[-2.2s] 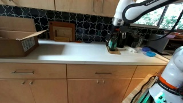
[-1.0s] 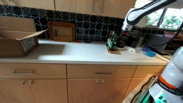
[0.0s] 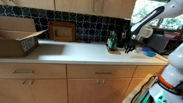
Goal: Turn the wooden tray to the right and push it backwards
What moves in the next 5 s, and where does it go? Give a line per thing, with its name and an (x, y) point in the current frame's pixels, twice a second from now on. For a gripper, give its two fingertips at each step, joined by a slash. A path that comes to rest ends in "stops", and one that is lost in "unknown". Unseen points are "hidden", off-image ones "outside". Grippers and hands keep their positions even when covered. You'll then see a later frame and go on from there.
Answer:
wooden tray: (113, 49) (113, 49) (113, 49) (112, 49) (111, 49) (109, 49) stops
green glass bottle: (114, 43) (114, 43) (114, 43) (113, 43) (112, 43) (109, 42) stops
gripper: (127, 53)/(125, 53) (123, 52)/(123, 52) (121, 53)/(121, 53) (120, 53)/(120, 53) (118, 53)/(118, 53) (115, 53)/(114, 53) (110, 51)/(110, 50) (109, 50)/(108, 50) (110, 53)/(109, 52) (109, 53)/(109, 53) (106, 52)/(106, 52)

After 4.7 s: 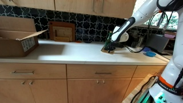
wooden tray: (109, 49) (109, 49) (109, 49) (108, 49) (107, 48) (106, 48) (105, 47) stops
green glass bottle: (109, 42) (108, 42) (108, 42) (108, 42) (106, 41) (104, 41) (103, 40) stops
gripper: (109, 53)/(109, 52) (105, 52)/(105, 52) (102, 51)/(101, 51) (100, 50)/(100, 50) (97, 49)/(97, 49) (96, 48)/(95, 48) (95, 46)/(94, 46) (94, 46)/(94, 46) (96, 46)/(96, 46) (100, 48)/(100, 48) (103, 48)/(103, 48)

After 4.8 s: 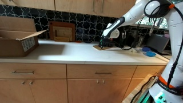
gripper: (102, 48)/(102, 48) (103, 50)/(103, 50) (102, 51)/(102, 51) (101, 51)/(101, 51) (100, 50)/(100, 50) (99, 49)/(99, 49) (98, 48)/(98, 48) (98, 48)/(98, 48) (93, 49)/(93, 49) (89, 47)/(89, 47) (91, 46)/(91, 46)

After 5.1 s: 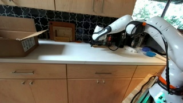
dark bottle with red label: (109, 39) (109, 39) (111, 39) stops
gripper: (91, 46)/(91, 46) (92, 46)/(92, 46) (93, 46)/(92, 46) (95, 46)/(94, 46) (96, 46)/(96, 46) (98, 48)/(98, 48) (101, 47)/(101, 47) (101, 47)/(101, 47) (99, 46)/(99, 46) (100, 46)/(100, 46) (103, 47)/(103, 47)

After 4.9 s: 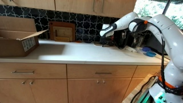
gripper: (103, 47)/(103, 47) (105, 47)/(105, 47) (107, 47)/(106, 47) (107, 46)/(107, 46) (107, 46)/(106, 46) (106, 46)/(106, 46) (106, 46)/(106, 46) (106, 46)/(106, 46) (106, 47)/(106, 47) (107, 51)/(107, 50) (114, 49)/(112, 48)

